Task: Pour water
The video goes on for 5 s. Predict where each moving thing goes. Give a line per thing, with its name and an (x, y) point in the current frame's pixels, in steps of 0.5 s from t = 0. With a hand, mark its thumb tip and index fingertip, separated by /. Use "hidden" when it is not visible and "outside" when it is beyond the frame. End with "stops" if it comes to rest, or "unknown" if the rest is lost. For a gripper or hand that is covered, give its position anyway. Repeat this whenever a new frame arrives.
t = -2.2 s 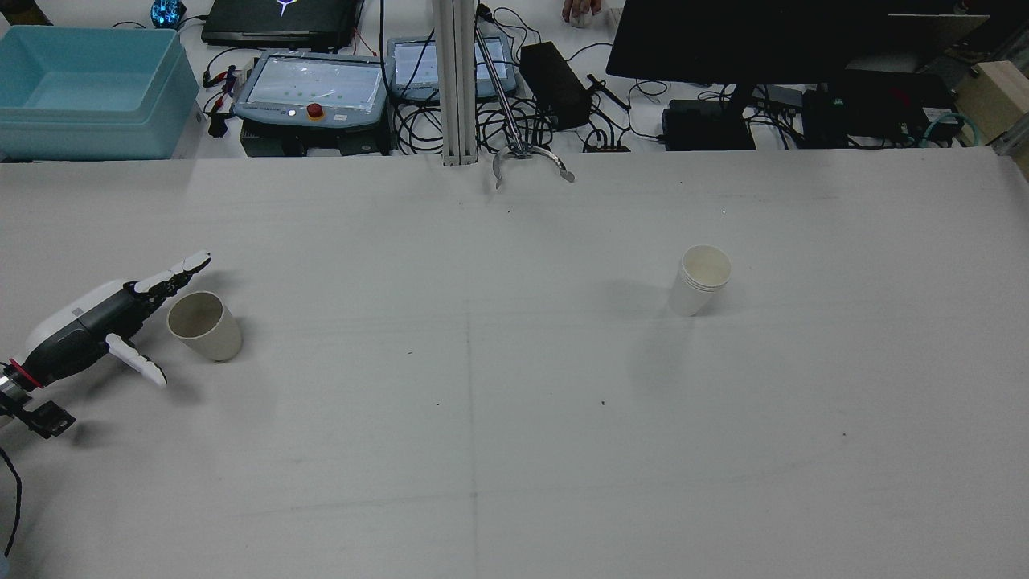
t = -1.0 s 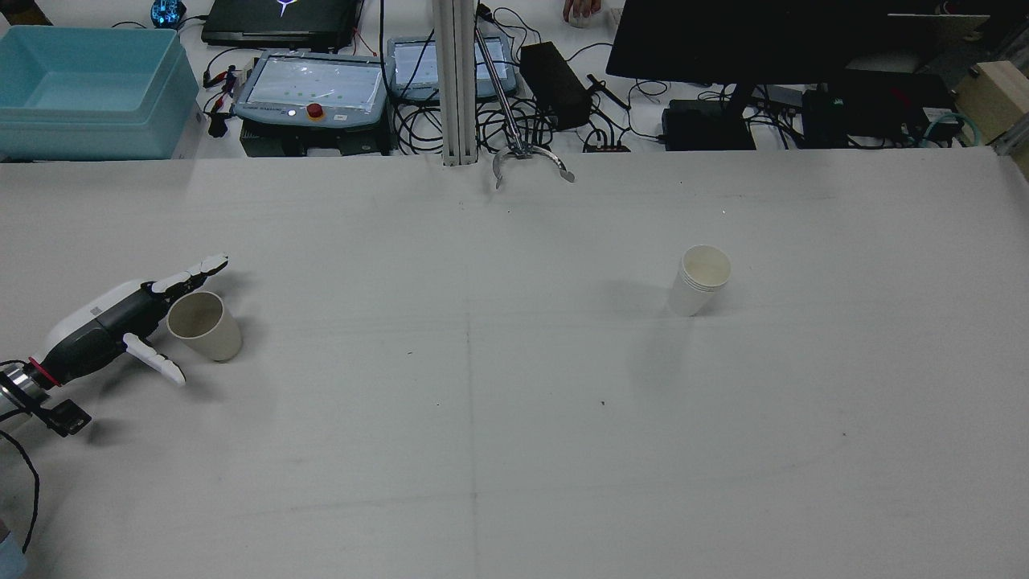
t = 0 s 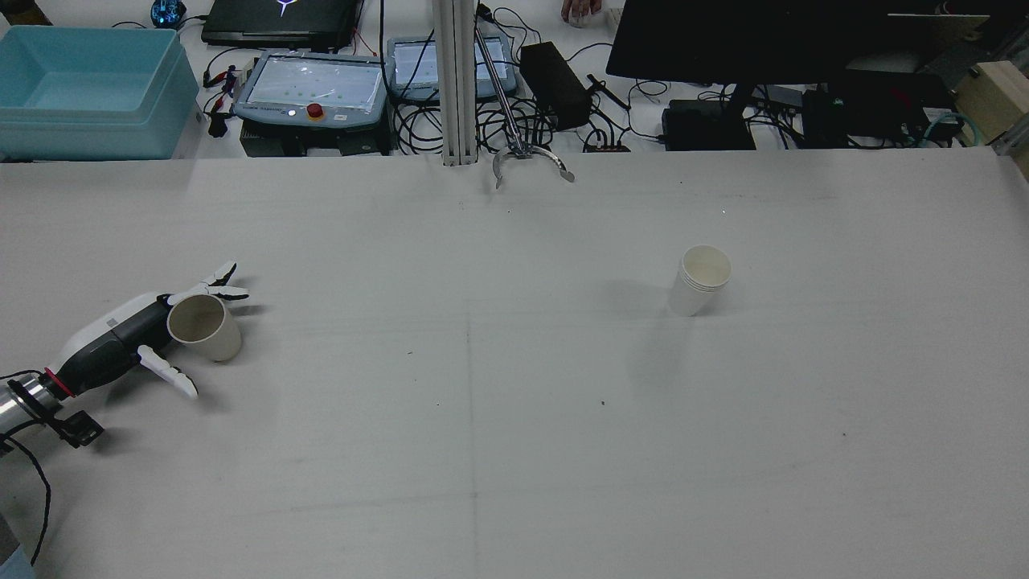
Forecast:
white paper cup: (204, 326) (202, 328) (190, 334) (171, 342) (161, 339) (157, 331) (152, 330) stops
metal reacher grabber tool: (513, 122) (513, 122) (513, 122) (513, 122) (513, 122) (513, 122) hidden hidden hidden (374, 81) (396, 125)
left robot hand: (196, 396)/(246, 291) (210, 384)/(235, 313) (200, 372)/(222, 318) (188, 365)/(206, 327) (179, 362)/(197, 323) (177, 354)/(195, 314) (170, 351)/(190, 311) stops
right robot hand: outside outside outside outside outside outside (880, 184)/(896, 103) (812, 218)/(819, 147) (808, 236)/(833, 165) (773, 261)/(796, 187) (745, 286)/(771, 206)

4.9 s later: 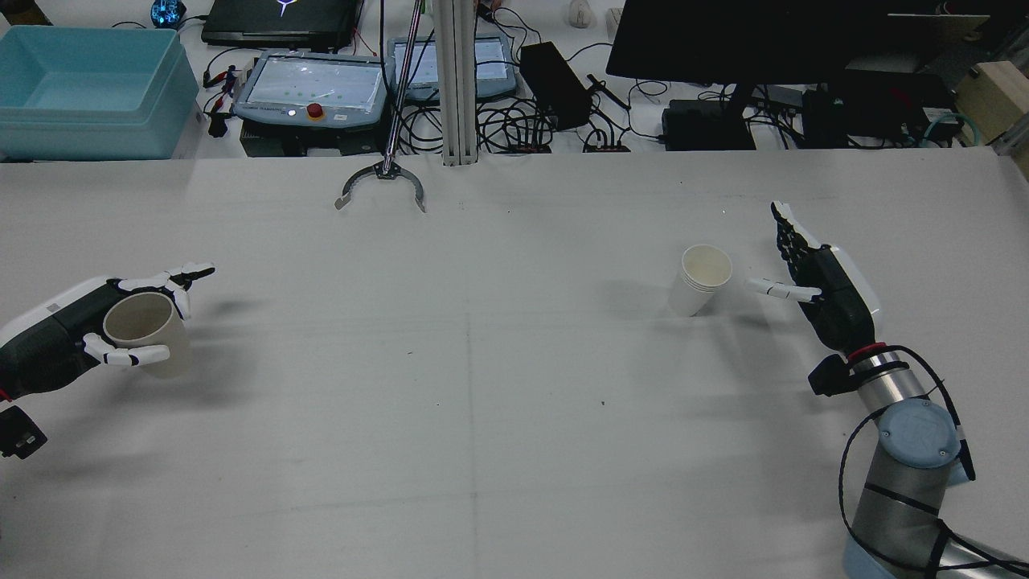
right robot hand: (749, 283)/(775, 203) (732, 293)/(759, 214) (715, 296)/(740, 218) (699, 300)/(722, 222) (686, 302)/(707, 225) (693, 298)/(713, 222) (688, 298)/(708, 221) (683, 298)/(698, 234) (679, 298)/(685, 254) (682, 293)/(684, 259) (691, 286)/(690, 254)

